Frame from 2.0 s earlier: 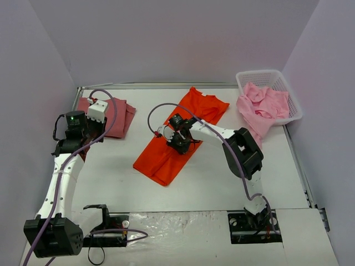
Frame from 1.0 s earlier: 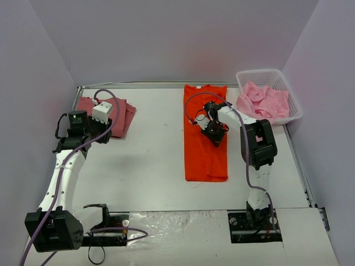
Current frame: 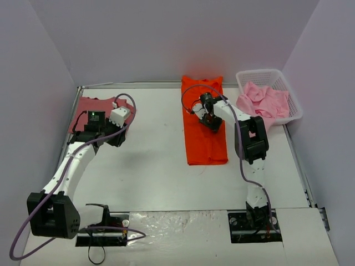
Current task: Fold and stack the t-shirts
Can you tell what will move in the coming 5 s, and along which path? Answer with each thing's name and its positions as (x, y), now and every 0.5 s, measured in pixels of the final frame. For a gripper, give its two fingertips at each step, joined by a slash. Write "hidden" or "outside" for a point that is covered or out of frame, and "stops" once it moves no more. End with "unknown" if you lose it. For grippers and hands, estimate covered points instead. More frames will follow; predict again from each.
robot's left gripper: (120, 137)/(124, 139) (127, 129)/(132, 133) (173, 145)/(174, 153) (181, 157)/(182, 166) (175, 151)/(180, 158) (180, 158)/(186, 161) (185, 162)/(190, 162) (186, 162)/(189, 162) (187, 163)/(188, 163) (187, 163)/(187, 163) (189, 160)/(189, 160)
robot's right gripper: (214, 133)/(216, 132) (218, 135)/(226, 125) (235, 138)/(239, 135) (245, 140)/(251, 137) (232, 147)/(239, 144) (227, 156)/(233, 154) (224, 159)/(228, 158) (222, 159)/(226, 159) (224, 160)/(224, 160) (224, 159)/(225, 159) (221, 155)/(222, 155)

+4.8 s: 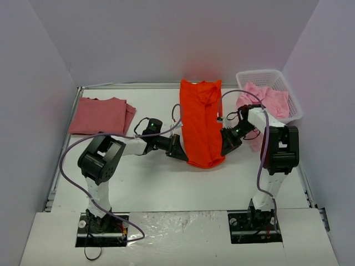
orange t-shirt: (202, 123) (200, 128) (198, 131) (198, 129) (198, 127) (197, 125) (197, 124) (197, 123) stops
robot's left gripper: (188, 159)/(189, 159) (190, 170)/(190, 171) (188, 172)/(188, 172) (185, 157)/(186, 157) (185, 152)/(185, 152) (180, 143)/(180, 143) (181, 139)/(181, 139) (178, 140)/(179, 140) (182, 130)/(182, 130) (180, 130)/(182, 129) (161, 101)/(171, 109)
robot's right gripper: (222, 155)/(222, 155) (224, 151)/(225, 151) (224, 155)/(225, 155) (220, 149)/(221, 149) (218, 136)/(218, 136) (216, 131)/(216, 131) (214, 129)/(215, 129) (213, 126)/(214, 126) (213, 127)/(214, 126) (210, 125)/(216, 123) (215, 113)/(226, 105)

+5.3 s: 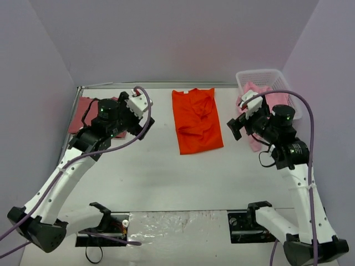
orange t-shirt: (197, 121) (197, 121) (197, 121) (197, 121) (197, 121) (197, 122) (195, 125) (191, 132) (189, 135) stops
robot's left gripper: (135, 109)/(152, 125) (116, 129)/(132, 143) (114, 135)/(130, 149) (107, 135)/(124, 146) (108, 135)/(125, 147) (107, 135)/(124, 147) (108, 135)/(124, 147) (107, 135)/(124, 147) (107, 136)/(124, 147) (134, 125)/(146, 139) (153, 126)/(163, 137)
robot's right gripper: (227, 123)/(246, 106) (233, 136)/(252, 126) (215, 147)/(229, 132) (199, 155)/(206, 139) (195, 158)/(197, 151) (183, 158)/(185, 151) (179, 157)/(179, 155) (174, 168)/(174, 166) (185, 152)/(188, 141) (201, 137)/(206, 128) (202, 140)/(207, 132)

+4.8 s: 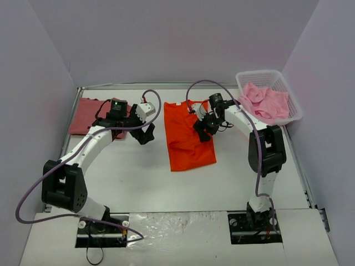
robot's left gripper: (144, 125)/(155, 138) (159, 127)/(170, 138) (168, 137)/(173, 145) (170, 143)/(173, 150) (173, 145)/(174, 147) (172, 145)/(173, 147) (172, 145)/(173, 146) (172, 145)/(173, 146) (172, 141)/(173, 142) (170, 138)/(171, 139) (171, 134)/(172, 136)
robot's right gripper: (201, 141)/(206, 132) (202, 136)/(208, 129) (203, 137)/(208, 130) (204, 138)/(209, 132) (206, 136)/(207, 134) (205, 136)/(207, 134) (203, 138)/(206, 134) (204, 139)/(205, 138) (205, 137)/(206, 136) (205, 134)/(206, 133) (206, 134)/(206, 133)

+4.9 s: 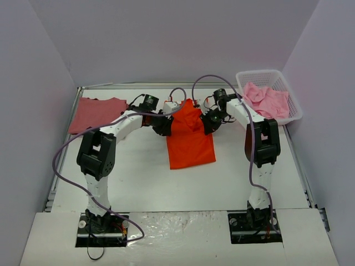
robot's left gripper: (170, 134)/(171, 135) (171, 135)/(172, 137) (169, 136)/(171, 137) (160, 131)/(166, 138) (143, 111)/(156, 126) (134, 143)/(148, 152) (120, 135)/(136, 144) (107, 132)/(124, 140) (111, 133)/(128, 144) (124, 136)/(135, 153) (122, 135)/(133, 151)
robot's right gripper: (205, 134)/(206, 133) (203, 132)/(204, 131) (202, 131)/(203, 130) (201, 131)/(206, 126) (205, 121)/(218, 105) (213, 155)/(225, 142) (221, 152)/(235, 139) (210, 158)/(220, 143) (219, 167)/(224, 148) (217, 161)/(221, 145) (213, 154)/(213, 151)

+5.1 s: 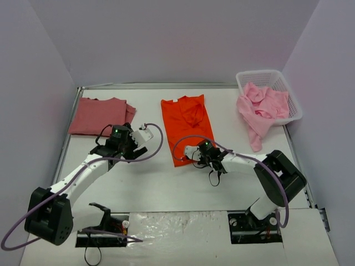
robot's left gripper: (122, 135)/(133, 151) (128, 137)/(139, 154) (150, 147)/(157, 165) (154, 149)/(160, 163) (159, 153)/(164, 167) (166, 160)/(169, 175) (169, 159)/(171, 173) (170, 159)/(171, 170) (162, 158)/(164, 171) (162, 157)/(165, 170) (156, 153)/(160, 166)
robot's right gripper: (212, 155)/(213, 153) (203, 161)/(203, 159) (203, 165)/(203, 164) (203, 165)/(204, 164) (204, 165)/(204, 164) stops

